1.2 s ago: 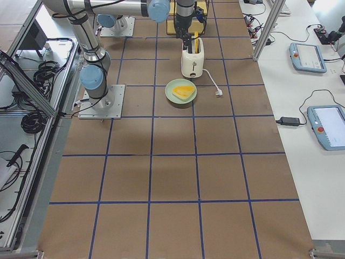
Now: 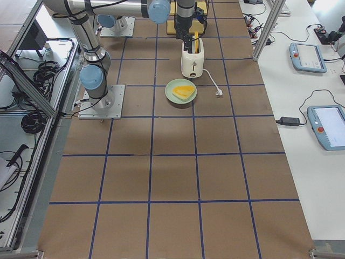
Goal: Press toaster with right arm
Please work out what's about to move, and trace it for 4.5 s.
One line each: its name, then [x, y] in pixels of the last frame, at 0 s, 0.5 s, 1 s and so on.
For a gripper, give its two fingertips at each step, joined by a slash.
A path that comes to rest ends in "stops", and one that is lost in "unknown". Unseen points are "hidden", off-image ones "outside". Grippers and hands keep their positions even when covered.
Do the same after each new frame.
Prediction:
black robot gripper: [187, 49]/[188, 49] [190, 53]/[198, 54] [193, 57]/[199, 58] [195, 63]/[196, 63] [194, 68]/[196, 68] [194, 66]/[195, 66] [194, 59]/[196, 59] [194, 51]/[196, 51] [190, 45]/[191, 45] [187, 41]/[189, 41]

